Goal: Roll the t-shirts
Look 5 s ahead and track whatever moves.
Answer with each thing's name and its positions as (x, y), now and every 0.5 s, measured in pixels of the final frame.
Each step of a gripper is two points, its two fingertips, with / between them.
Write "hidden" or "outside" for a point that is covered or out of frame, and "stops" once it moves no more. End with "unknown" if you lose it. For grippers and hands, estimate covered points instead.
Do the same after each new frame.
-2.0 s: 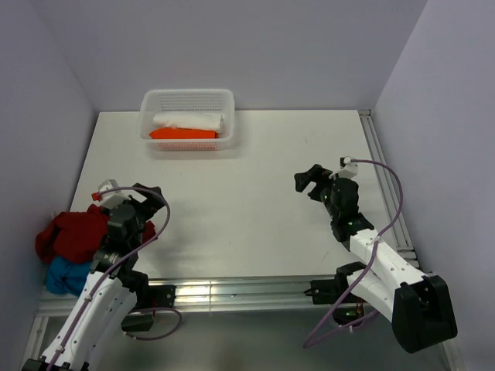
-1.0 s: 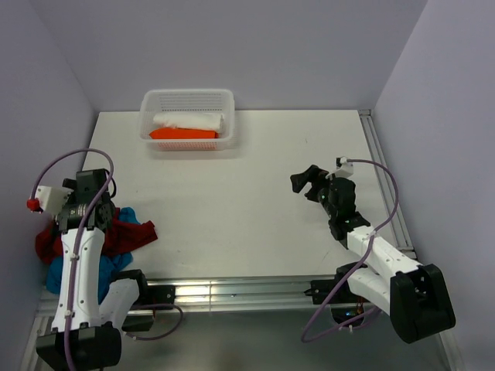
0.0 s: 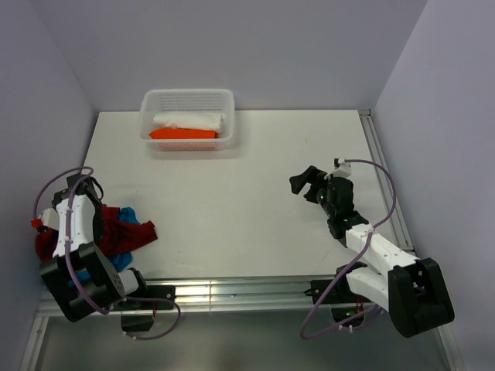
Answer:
red t-shirt: (90, 234) (145, 210) (200, 187) (255, 163) (250, 173) (244, 184) (240, 192) (240, 192) (241, 192) (226, 180) (221, 180)
robot's left gripper: (95, 243)/(95, 243) (94, 191)/(94, 191) (158, 119)/(158, 119) (223, 123)/(223, 123) (222, 157)/(222, 157) (222, 156)/(222, 156) (218, 152)/(218, 152) (218, 154)/(218, 154) (218, 154)/(218, 154) (205, 138)/(205, 138) (226, 117)/(229, 117)
robot's right gripper: (292, 178)/(311, 185) (291, 178)/(310, 185) (291, 178)/(310, 185) (288, 178)/(304, 181) (276, 187)/(289, 185) (247, 202)/(256, 196) (240, 210)/(249, 205) (236, 208)/(246, 206) (232, 203)/(235, 202) (237, 189)/(237, 189) (266, 156)/(266, 156)

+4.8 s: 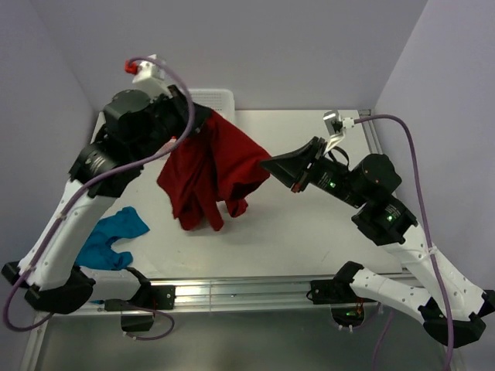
red t-shirt: (212, 169) (242, 205) (255, 216) (254, 219) (254, 219) (254, 219) (254, 219) (255, 219) (258, 216) (261, 213) (263, 211)
robot's left gripper: (209, 110)/(211, 110) (207, 167)/(233, 165) (211, 192)/(233, 193) (206, 197)/(228, 198) (198, 201)/(222, 198) (197, 201)/(221, 198) (196, 201)/(220, 198) (197, 205)/(221, 203) (205, 203)/(229, 204) (211, 202)/(234, 204) (212, 195)/(233, 197)
robot's right gripper: (260, 160)/(260, 160) (287, 158)/(287, 158) (312, 163)/(312, 163) (309, 182)/(320, 188) (289, 216)/(299, 220) (284, 230)/(296, 232) (289, 235)/(289, 235) (302, 193)/(302, 193) (332, 154)/(332, 154) (334, 152)/(334, 152) (341, 147)/(341, 147)

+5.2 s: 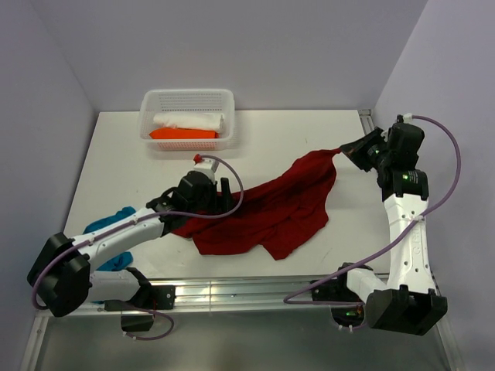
red t-shirt: (263, 210) (263, 209) (265, 209) (273, 208) (272, 208) (269, 209) (269, 209) (269, 209) (266, 207) (250, 185) (245, 174)
robot's left gripper: (212, 196)/(233, 199) (216, 200)/(226, 202) (219, 190)/(219, 190) (235, 203)/(252, 206) (191, 200)/(205, 197) (189, 203)/(199, 201) (195, 210)/(205, 207) (199, 212)/(204, 210) (192, 192)/(192, 192) (138, 136)/(138, 136) (60, 125)/(60, 125)
robot's right gripper: (342, 147)/(342, 147) (341, 145)/(341, 145) (345, 144)/(345, 144) (355, 142)/(355, 142) (355, 142)/(355, 142) (354, 144)/(354, 144) (352, 145)/(352, 145) (351, 144)/(351, 144) (348, 147)/(348, 147) (364, 119)/(364, 119) (410, 116)/(410, 116)

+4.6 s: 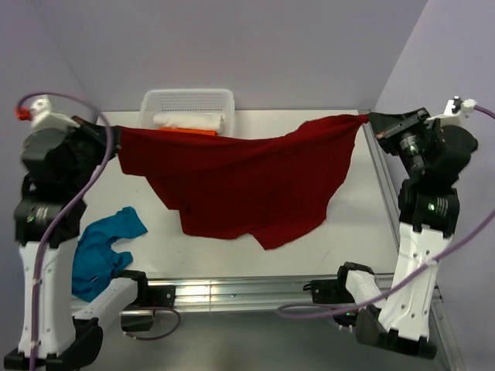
red t-shirt: (246, 179) (245, 172) (243, 168) (234, 183) (226, 198) (225, 182) (221, 218) (235, 236) (247, 230) (249, 224) (248, 220)
robot's left gripper: (117, 127)/(117, 127) (66, 111)/(66, 111) (85, 91)/(85, 91) outside (43, 79)/(43, 79) (51, 91)/(51, 91) outside (110, 105)/(110, 105) (155, 149)/(155, 149) (172, 149)/(172, 149) (173, 138)/(173, 138)
robot's right gripper: (372, 113)/(372, 113) (412, 101)/(412, 101) (391, 55)/(391, 55) (443, 155)/(443, 155) (408, 70)/(408, 70) (391, 79)/(391, 79) (442, 221)/(442, 221) (379, 98)/(379, 98) (353, 150)/(353, 150) (346, 145)/(346, 145) (333, 110)/(334, 111)

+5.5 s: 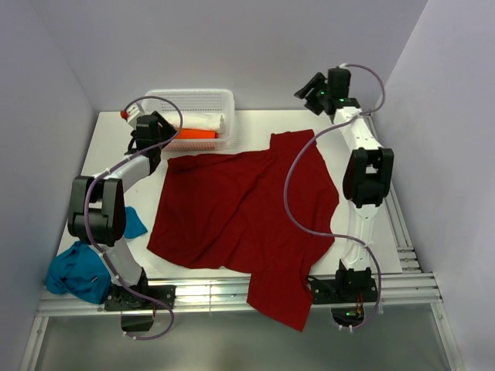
white plastic basket: (187, 119) (187, 119) (187, 119) (187, 119) (186, 120) (183, 123) (182, 124) (179, 126) (154, 130) (126, 131) (126, 131)
rolled white t-shirt: (189, 121) (189, 121) (189, 121) (189, 121) (187, 122) (183, 124) (183, 124) (181, 127) (157, 130) (127, 131) (127, 130)
rolled orange t-shirt: (183, 134) (183, 134) (183, 134) (183, 134) (181, 136) (179, 138) (179, 139) (176, 142) (152, 145) (125, 148) (126, 147)
robot's left gripper: (160, 138)/(172, 127) (157, 136)/(167, 127) (153, 134)/(164, 123) (142, 135)/(154, 123) (143, 138)/(153, 127) (137, 142)/(148, 129) (127, 146)/(140, 132) (137, 145)/(138, 144) (88, 156)/(90, 152) (81, 147)/(91, 127) (131, 160)/(141, 147)
robot's right gripper: (294, 95)/(303, 105) (250, 119)/(256, 124) (244, 123)/(250, 127) (244, 121)/(250, 126) (245, 123)/(251, 127) (247, 123)/(253, 127) (247, 125)/(253, 129) (247, 126)/(253, 130) (247, 127)/(253, 131) (243, 131)/(250, 135) (247, 141)/(252, 143)

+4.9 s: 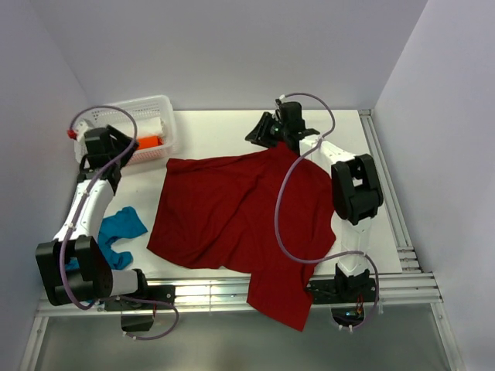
robot's left gripper: (124, 155)/(134, 141) (145, 163)/(154, 152) (147, 159)/(159, 148) (155, 147)/(168, 137) (171, 160)/(182, 153) (179, 167)/(187, 162) (184, 161)/(184, 161) (187, 147)/(187, 147) (183, 157)/(189, 154) (174, 179)/(190, 172) (175, 182)/(192, 176)
robot's right gripper: (246, 139)/(251, 141) (254, 153)/(257, 155) (259, 158)/(263, 159) (295, 165)/(297, 167) (300, 186)/(303, 188) (299, 189)/(302, 191) (297, 189)/(300, 192) (296, 189)/(299, 191) (286, 193)/(294, 197) (292, 210)/(303, 215) (310, 225)/(327, 238)

